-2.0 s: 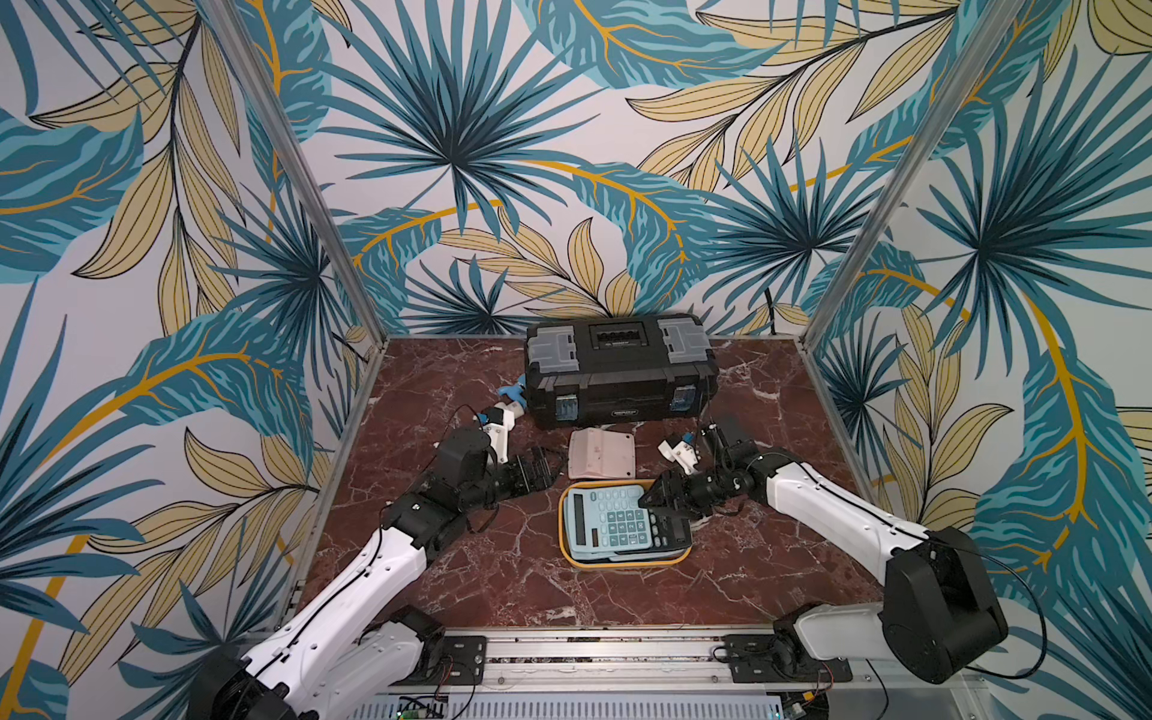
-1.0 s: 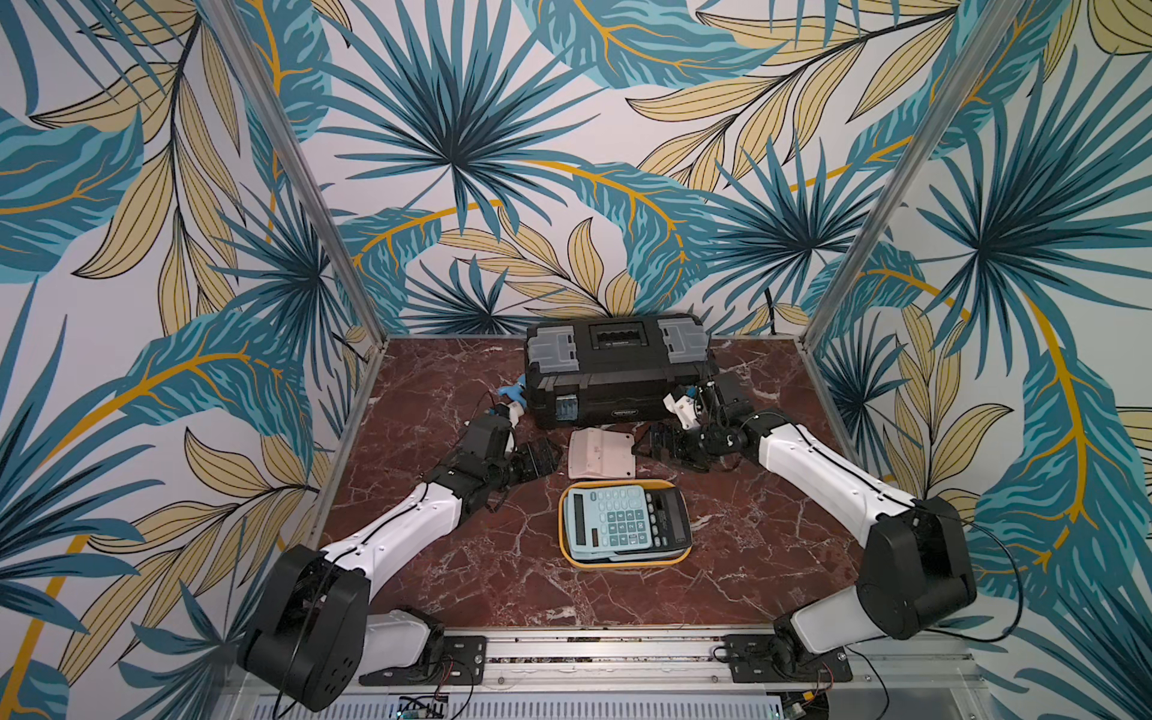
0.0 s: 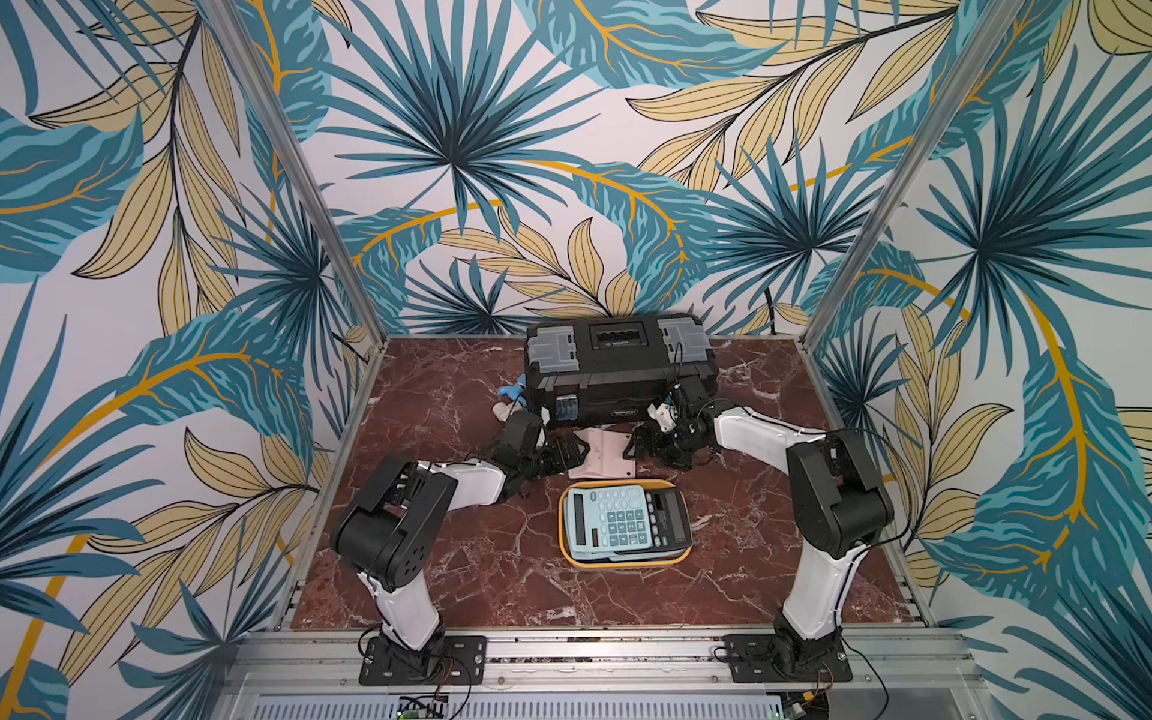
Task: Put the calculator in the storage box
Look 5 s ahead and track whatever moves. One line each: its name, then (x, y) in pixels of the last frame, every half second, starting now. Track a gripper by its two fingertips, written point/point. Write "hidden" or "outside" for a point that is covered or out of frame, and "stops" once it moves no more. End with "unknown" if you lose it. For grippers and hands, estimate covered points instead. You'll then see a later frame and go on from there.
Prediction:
pink calculator: (603, 454) (605, 454) (592, 452) (594, 451) (597, 448) (602, 434) (605, 429) (607, 430) (608, 435) stops
left gripper: (589, 445)/(585, 459) (599, 437)/(592, 452) (603, 421)/(592, 443) (595, 433)/(586, 451) (589, 442)/(582, 456) (592, 433)/(585, 448) (601, 429)/(591, 447) (603, 432)/(592, 448) stops
right gripper: (623, 443)/(626, 457) (614, 425)/(612, 448) (607, 425)/(607, 448) (608, 426)/(607, 447) (609, 426)/(609, 445) (612, 421)/(622, 439) (607, 422)/(619, 436) (608, 425)/(619, 437) (614, 424)/(624, 439) (620, 423)/(630, 441) (631, 424)/(638, 440)

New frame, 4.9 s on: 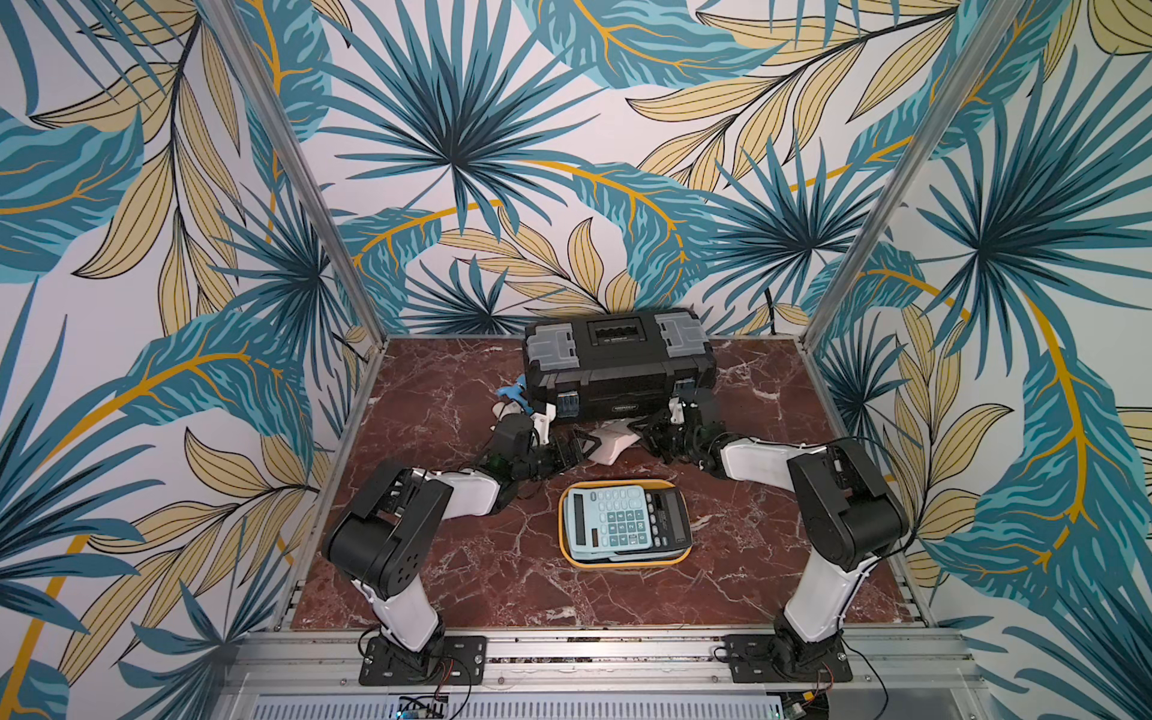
pink calculator: (608, 441) (627, 434) (656, 422) (682, 427) (661, 435) (633, 442) (618, 448) (618, 450) (624, 445) (629, 439) (642, 432)
left gripper: (599, 439)/(590, 454) (595, 432)/(586, 449) (585, 428)/(578, 447) (581, 428)/(576, 448) (595, 419)/(589, 440) (597, 414)/(592, 436) (597, 415)/(589, 439) (591, 412)/(581, 441) (576, 398)/(563, 437) (561, 384)/(545, 434) (538, 392)/(531, 420)
right gripper: (628, 425)/(635, 441) (642, 419)/(651, 434) (666, 410)/(675, 425) (686, 418)/(695, 432) (670, 435)/(665, 444) (645, 444)/(635, 453) (622, 448)/(613, 458) (614, 448)/(606, 459) (623, 445)/(615, 454) (632, 441)/(623, 450) (647, 433)/(638, 441)

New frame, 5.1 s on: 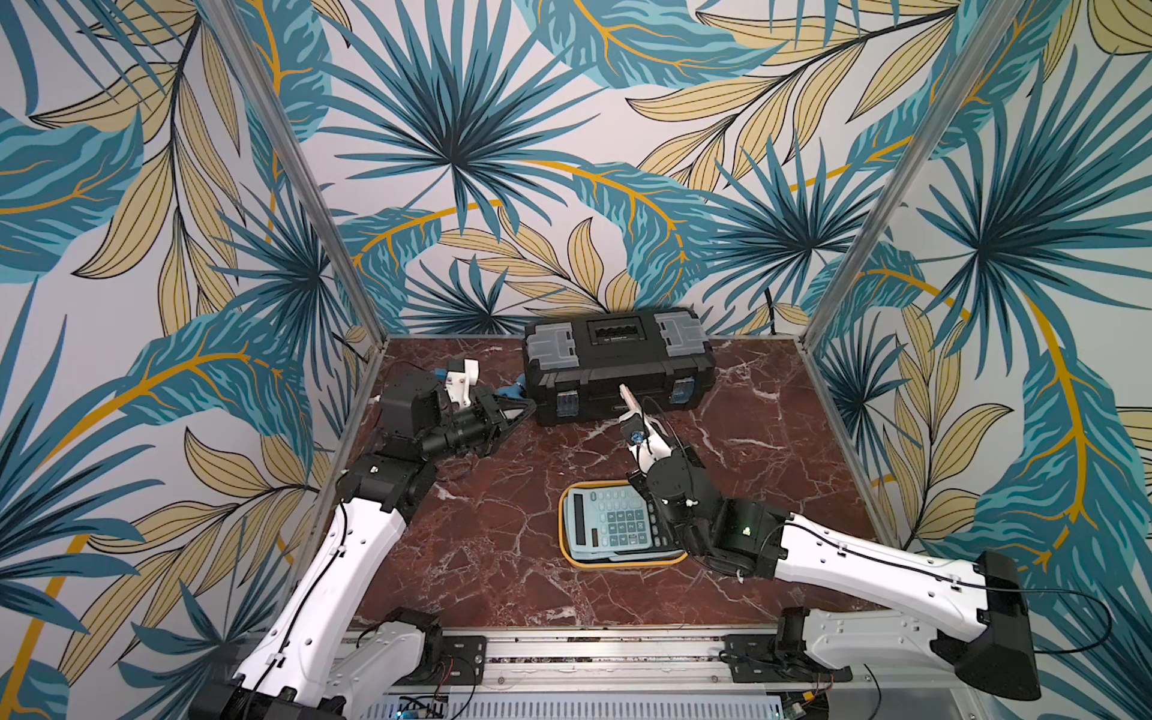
pink calculator: (646, 430) (639, 436) (616, 454) (616, 459) (619, 459) (594, 423) (583, 405) (610, 419) (626, 433) (632, 443) (635, 447)
left gripper: (531, 398)/(527, 414) (578, 403)/(560, 443) (607, 409)/(587, 450) (607, 426)/(589, 459) (607, 445)/(598, 457) (578, 418)/(572, 427) (571, 400)/(565, 410) (595, 414)/(590, 423) (610, 428)/(605, 436) (616, 434)/(610, 443) (620, 434)/(606, 452)
right gripper: (652, 430)/(643, 437) (644, 436)/(635, 443) (621, 452)/(612, 461) (616, 456)/(608, 467) (616, 459)/(607, 472) (639, 437)/(603, 455) (655, 432)/(632, 454) (682, 422)/(674, 442) (676, 425)/(678, 441) (664, 434)/(670, 446) (667, 440)/(671, 449)

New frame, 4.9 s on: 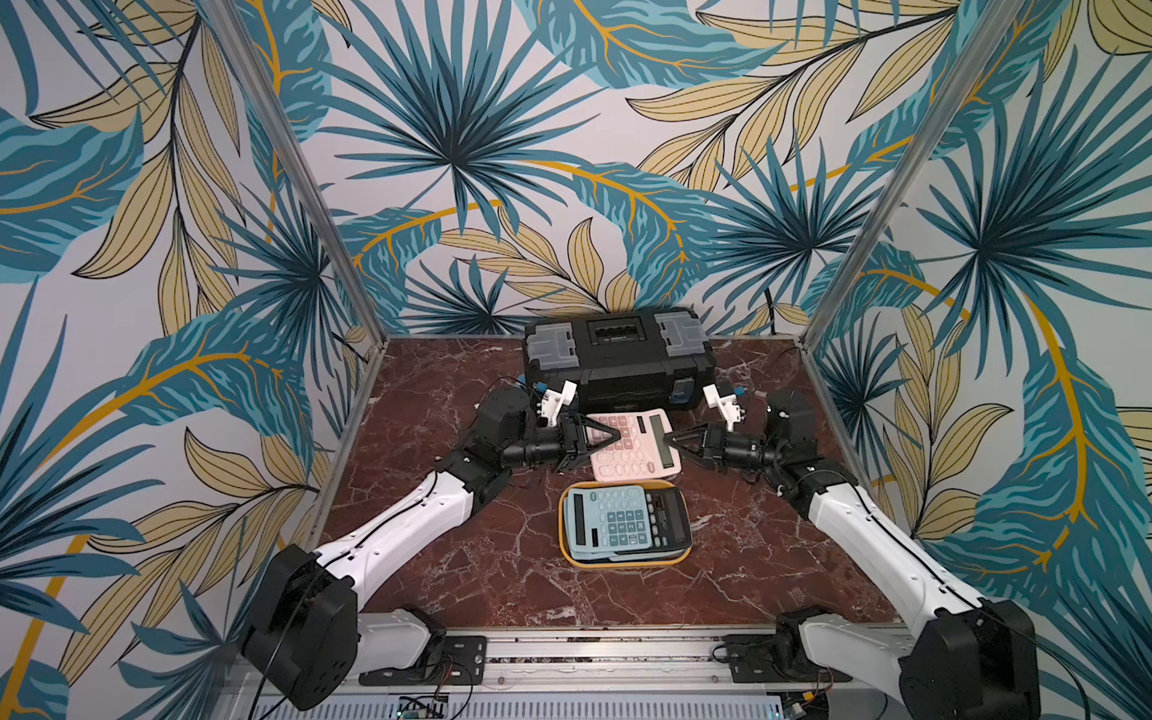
pink calculator: (634, 445) (639, 455) (646, 482) (649, 499) (651, 508) stops
left gripper: (621, 432)/(608, 448) (617, 441)/(599, 461) (614, 439)/(599, 459) (614, 439)/(599, 458) (614, 439)/(599, 457) (614, 439)/(599, 457) (614, 439)/(599, 457) (614, 438)/(599, 457) (612, 437)/(598, 456) (596, 437)/(586, 460) (555, 436)/(550, 465)
right gripper: (666, 437)/(670, 446) (670, 448)/(673, 457) (677, 473)/(680, 482) (680, 490)/(683, 499) (681, 498)/(685, 507) (680, 503)/(685, 512) (677, 504)/(684, 516) (678, 504)/(690, 521) (680, 504)/(694, 522) (693, 487)/(705, 506) (721, 471)/(729, 498)

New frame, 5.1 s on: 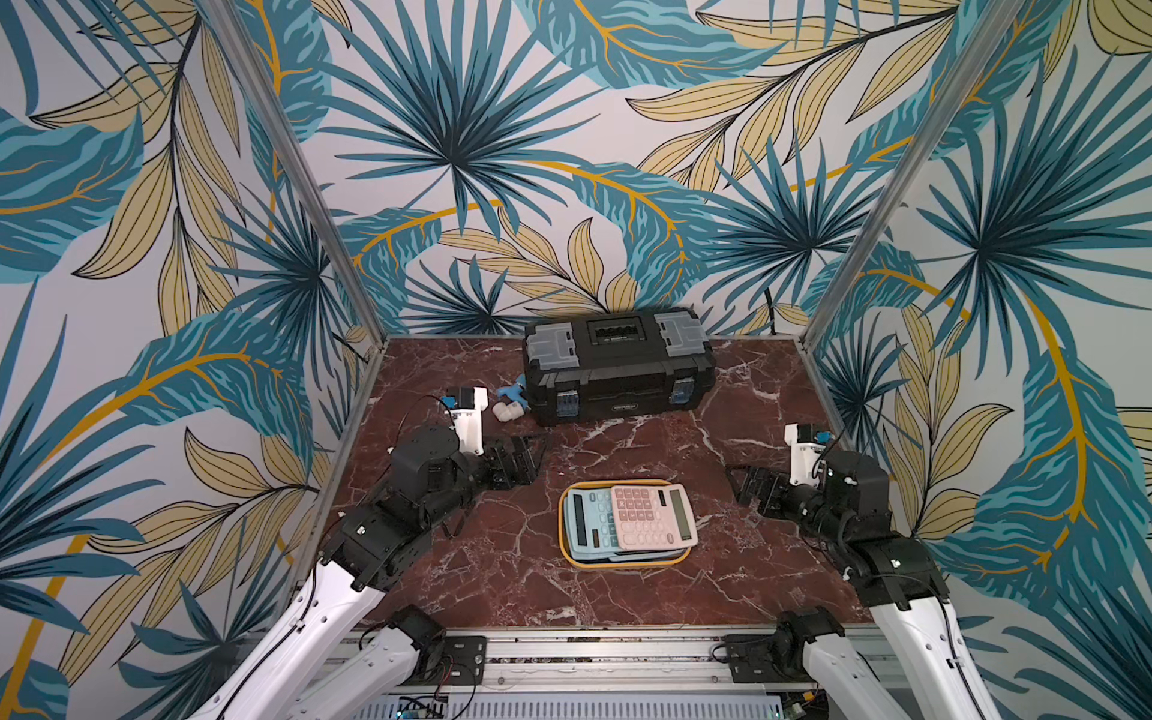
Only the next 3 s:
left gripper: (545, 436)/(542, 466) (521, 425)/(519, 459) (497, 436)/(497, 466) (480, 446)/(481, 473) (484, 444)/(486, 469) (491, 440)/(491, 465) (491, 434)/(491, 459)
right gripper: (727, 468)/(734, 497) (744, 462)/(745, 494) (747, 459)/(745, 489) (743, 451)/(739, 480) (731, 439)/(728, 468) (726, 431)/(724, 458) (720, 428)/(718, 455)

